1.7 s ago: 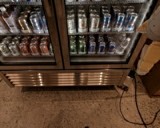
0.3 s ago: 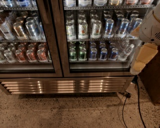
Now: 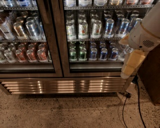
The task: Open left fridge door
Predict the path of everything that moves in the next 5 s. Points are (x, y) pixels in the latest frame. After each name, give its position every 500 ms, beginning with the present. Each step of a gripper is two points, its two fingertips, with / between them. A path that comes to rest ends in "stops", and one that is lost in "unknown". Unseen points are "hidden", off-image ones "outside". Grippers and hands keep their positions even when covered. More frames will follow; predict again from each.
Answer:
robot gripper: (119, 42)/(124, 78) (105, 49)/(116, 81) (92, 50)/(110, 79) (91, 49)/(108, 78) (87, 48)/(107, 76) (81, 47)/(106, 75) (78, 45)/(104, 73) (79, 45)/(101, 74) (81, 46)/(98, 79) (82, 47)/(96, 81) (83, 48)/(93, 84)

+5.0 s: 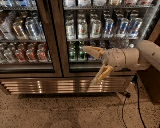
steel-framed glass fridge door: (28, 40) (32, 39) (36, 39) (35, 42) (39, 43) (43, 42) (43, 42) (43, 42) (43, 42) (43, 42) (62, 39)
robot gripper: (83, 48)/(93, 84) (80, 39)/(88, 76) (76, 30)/(82, 67) (77, 29)/(83, 67) (77, 29)/(83, 67) (76, 26)/(82, 62) (78, 23)/(81, 58) (83, 24)/(83, 58) (84, 23)/(82, 56) (83, 20)/(75, 54) (83, 19)/(72, 54)

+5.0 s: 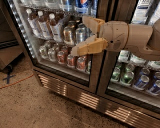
steel-framed glass fridge door: (62, 39) (48, 42) (43, 42) (43, 42) (43, 42) (50, 41) (53, 41) (52, 41) (52, 41) (51, 41) (48, 41)
robot gripper: (83, 19)/(72, 54) (83, 19)/(72, 54) (80, 15)/(68, 48) (76, 10)/(64, 39) (76, 16)/(64, 43) (81, 17)/(65, 42) (83, 17)/(64, 36) (82, 17)/(64, 31) (76, 19)/(66, 28) (71, 20)/(67, 26) (69, 22)/(67, 25)

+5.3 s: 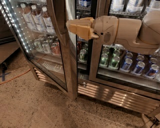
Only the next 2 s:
steel-framed glass fridge door: (46, 40) (55, 42) (34, 44) (32, 44) (30, 45)
robot gripper: (68, 23)/(67, 25) (65, 28)/(64, 30) stops

